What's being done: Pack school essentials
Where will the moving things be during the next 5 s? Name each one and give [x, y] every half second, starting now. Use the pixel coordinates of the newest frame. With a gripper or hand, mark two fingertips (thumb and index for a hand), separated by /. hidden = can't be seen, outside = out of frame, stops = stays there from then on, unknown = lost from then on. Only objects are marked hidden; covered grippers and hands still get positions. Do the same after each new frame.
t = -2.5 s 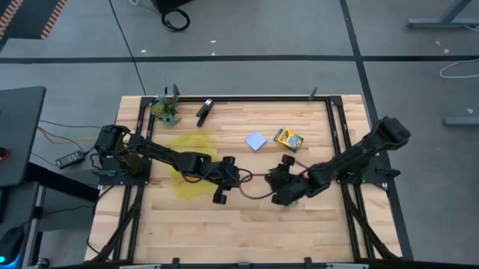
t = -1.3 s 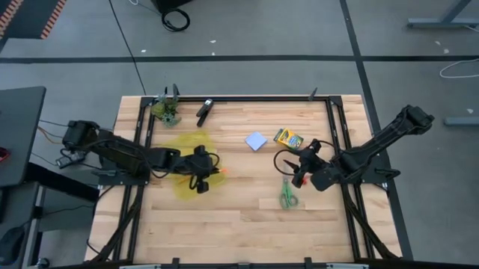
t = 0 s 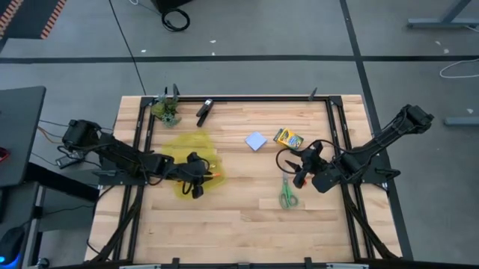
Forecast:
robot's left gripper: [212, 174]/[213, 178] [207, 173]/[208, 178] [193, 171]/[194, 176] [193, 174]/[194, 176] [200, 174]/[200, 176] [198, 173]/[199, 176] [200, 173]/[201, 177] [201, 171]/[202, 175] stops
robot's right gripper: [285, 161]/[290, 153] [285, 162]/[290, 154] [286, 162]/[291, 154] [286, 162]/[291, 153] [286, 162]/[291, 153] [286, 162]/[291, 153] [284, 164]/[289, 156] [280, 163]/[286, 156] [279, 154]/[288, 143] [285, 146]/[297, 134] [287, 145]/[298, 133]

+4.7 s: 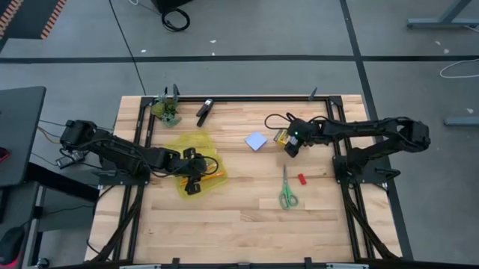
yellow crayon box: [289, 139] [289, 139] [289, 139] [289, 139] [289, 139] [288, 139] [287, 138] [278, 132] [269, 137] [263, 145] [259, 149]
robot's right gripper: [287, 146]/[298, 134] [287, 147]/[297, 134] [288, 146]/[297, 133] [290, 149]/[299, 136] [289, 151]/[297, 138] [289, 150]/[297, 139] [289, 150]/[296, 138] [281, 144]/[288, 132] [273, 151]/[279, 137] [266, 160]/[271, 146] [263, 165]/[268, 151]

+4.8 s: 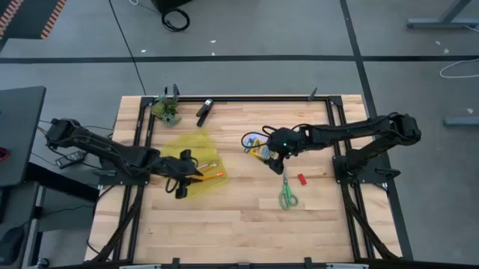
yellow crayon box: [260, 149] [257, 149] [235, 152] [216, 158] [200, 165] [199, 171] [202, 172] [204, 171] stops
robot's left gripper: [203, 176]/[203, 181] [197, 174]/[196, 179] [189, 167]/[188, 173] [181, 162]/[180, 167] [176, 158]/[176, 163] stops
robot's right gripper: [264, 164]/[269, 150] [261, 164]/[266, 151] [243, 166]/[246, 150] [224, 169]/[225, 152] [212, 178]/[210, 161] [210, 183]/[206, 167] [213, 180]/[208, 164] [216, 179]/[210, 164] [217, 177]/[210, 160] [218, 172]/[211, 154] [230, 153]/[230, 135]

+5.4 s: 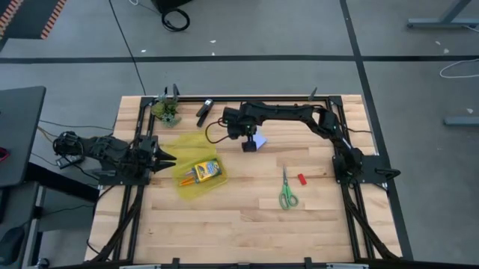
human hand: outside outside outside [279, 267]/[293, 257] [270, 266]/[289, 254] [252, 265]/[287, 253] [252, 264]/[287, 251] [253, 263]/[287, 251] [254, 266]/[287, 252] outside outside
robot's right gripper: [247, 147]/[245, 131] [252, 149]/[247, 133] [254, 147]/[246, 133] [258, 144]/[246, 132] [261, 142]/[248, 132] [260, 144]/[246, 135] [260, 144]/[246, 135] [258, 144]/[246, 134] [257, 143]/[247, 135] stops

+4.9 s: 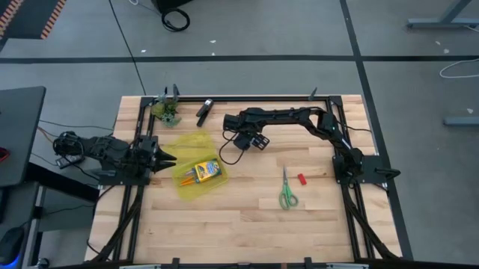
blue sticky note pad: [249, 139] [248, 139] [247, 138] [246, 137] [243, 134] [246, 134] [248, 141] [249, 147] [250, 149] stops
robot's right gripper: [254, 141]/[244, 133] [251, 143]/[243, 133] [252, 143]/[243, 129] [246, 143]/[238, 128] [244, 140]/[237, 124] [246, 142]/[241, 128] [251, 143]/[248, 129] [252, 159]/[248, 145] [253, 169]/[245, 154] [253, 158]/[241, 145] [256, 156]/[243, 145]

